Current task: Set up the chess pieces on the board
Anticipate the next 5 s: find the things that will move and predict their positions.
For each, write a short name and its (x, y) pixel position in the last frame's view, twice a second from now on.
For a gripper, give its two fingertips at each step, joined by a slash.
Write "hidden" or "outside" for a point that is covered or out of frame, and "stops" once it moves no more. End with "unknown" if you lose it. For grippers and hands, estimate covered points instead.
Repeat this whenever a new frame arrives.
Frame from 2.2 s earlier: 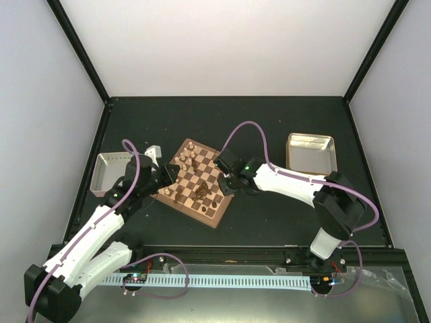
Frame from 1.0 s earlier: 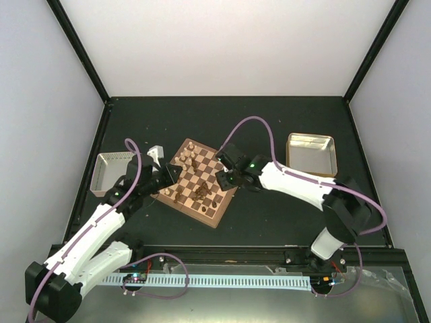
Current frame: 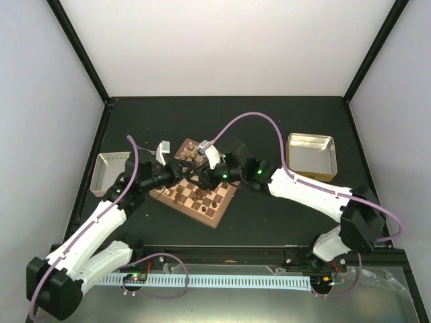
dark chess pawn: (189, 175) (188, 173) (197, 174) (200, 178) (204, 177) (207, 172) hidden hidden hidden hidden hidden
left gripper: (195, 164)/(188, 175) (196, 162)/(189, 172) (200, 164)/(197, 168) (201, 171)/(200, 175) (204, 172)/(203, 176) (211, 168)/(209, 174) (223, 175)/(222, 183) (224, 177)/(222, 185) stops
right gripper: (188, 174)/(188, 180) (188, 173)/(189, 178) (196, 179)/(196, 183) (199, 182)/(199, 186) (211, 172)/(208, 185) (236, 162)/(238, 176) (248, 164)/(249, 179) (247, 164)/(248, 179) stops

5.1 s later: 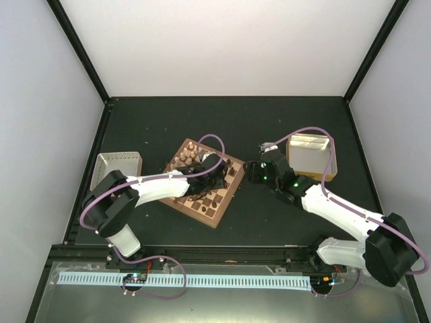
stout dark chess piece: hidden (200, 191) (200, 191) (200, 191) (200, 191) (200, 191) (201, 189) (202, 185) (202, 183) (203, 174) (202, 163)
left gripper: (225, 178)/(223, 187) (212, 166)/(212, 177) (189, 162)/(188, 178) (175, 166)/(173, 181) (175, 166)/(174, 181) (177, 167)/(175, 182) (189, 170)/(183, 184) (200, 174)/(196, 181) (203, 175)/(200, 179) (203, 167)/(201, 172) (202, 157)/(200, 164)
right gripper: (244, 164)/(247, 179) (234, 159)/(237, 171) (215, 172)/(220, 185) (200, 185)/(207, 199) (199, 186)/(205, 198) (198, 186)/(204, 198) (200, 183)/(204, 192) (202, 181)/(205, 188) (202, 182)/(204, 187) (204, 173)/(204, 177) (203, 162)/(204, 166)

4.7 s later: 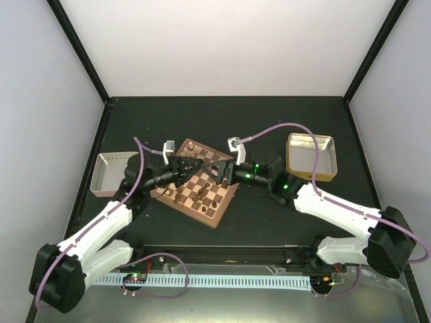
stout dark chess piece: (203, 166) (201, 160) (201, 159) (211, 165) (224, 186) hidden hidden hidden (218, 197) stops
left gripper: (203, 161)/(201, 167) (201, 153)/(199, 161) (201, 151)/(200, 161) (192, 155)/(189, 166) (182, 161)/(177, 177) (182, 161)/(177, 177) (182, 161)/(177, 177) (182, 161)/(177, 177) (182, 161)/(177, 177) (183, 162)/(178, 177) (198, 168)/(194, 179)
right gripper: (205, 165)/(205, 169) (201, 159)/(203, 163) (203, 158)/(203, 162) (214, 164)/(215, 168) (222, 182)/(226, 190) (217, 185)/(223, 194) (213, 189)/(220, 198) (212, 190)/(220, 200) (210, 188)/(219, 199) (208, 180)/(216, 193) (218, 172)/(223, 186)

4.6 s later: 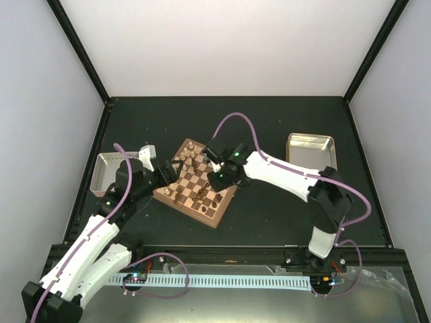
tall dark chess piece: (204, 188) (204, 188) (204, 188) (204, 188) hidden hidden hidden hidden (216, 150) (212, 154) (211, 164)
left gripper: (183, 162)/(178, 177) (204, 170)/(200, 179) (214, 176)/(210, 182) (210, 183)/(204, 186) (210, 180)/(205, 184) (212, 170)/(208, 177) (215, 161)/(211, 171) (215, 153)/(212, 161) (214, 145)/(213, 151) (209, 145)/(208, 152) (209, 157)/(208, 162)
right gripper: (208, 177)/(215, 191) (222, 170)/(226, 184) (231, 166)/(233, 181) (236, 166)/(237, 180) (236, 166)/(237, 178) (234, 166)/(235, 175) (231, 166)/(233, 172) (225, 158)/(226, 164) (218, 151)/(219, 155) (215, 156)/(217, 160) (214, 165)/(216, 169)

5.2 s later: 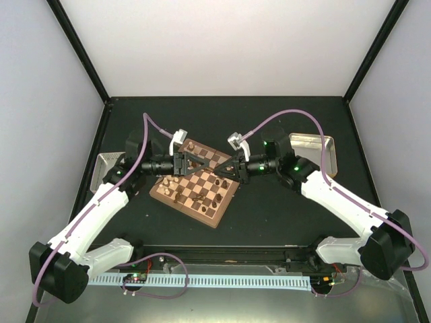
tall dark chess piece: (210, 169) (211, 168) (210, 166) (211, 161) (211, 159) (209, 185) (204, 202) (201, 201) (201, 201) (201, 201) hidden
left gripper: (209, 162)/(207, 167) (209, 164)/(207, 168) (209, 164)/(207, 168) (208, 158)/(207, 162) (208, 156)/(207, 160) (204, 157)/(202, 162) (197, 164)/(195, 169) (197, 180)/(194, 187) (202, 190)/(199, 199) (205, 194)/(201, 202) (208, 194)/(203, 201)
right gripper: (214, 170)/(215, 174) (213, 168)/(214, 172) (213, 166)/(214, 169) (214, 158)/(215, 161) (214, 155)/(215, 159) (216, 155)/(217, 159) (219, 164)/(220, 168) (222, 173)/(223, 178) (224, 174)/(226, 180) (227, 174)/(228, 181) (228, 174)/(230, 181)

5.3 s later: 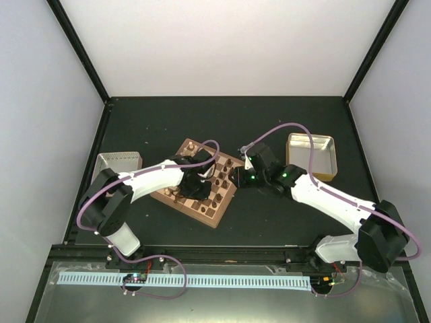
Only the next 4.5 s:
tall dark chess piece: hidden (213, 188) (209, 183) (204, 181) (202, 179) (201, 177) (201, 177) (196, 182) (191, 185) (190, 187)
left gripper: (209, 192)/(205, 200) (211, 185)/(207, 193) (209, 184)/(204, 192) (205, 183)/(201, 191) (204, 182)/(200, 189) (203, 180)/(200, 188) (203, 181)/(200, 188) (197, 182)/(194, 189) (192, 184)/(190, 190) (191, 185)/(189, 192)
right gripper: (229, 174)/(230, 180) (221, 180)/(222, 184) (208, 173)/(210, 178) (203, 175)/(205, 179) (201, 173)/(203, 177) (199, 172)/(201, 176) (201, 172)/(203, 176) (209, 163)/(214, 172) (204, 183)/(212, 194) (203, 196)/(211, 208)

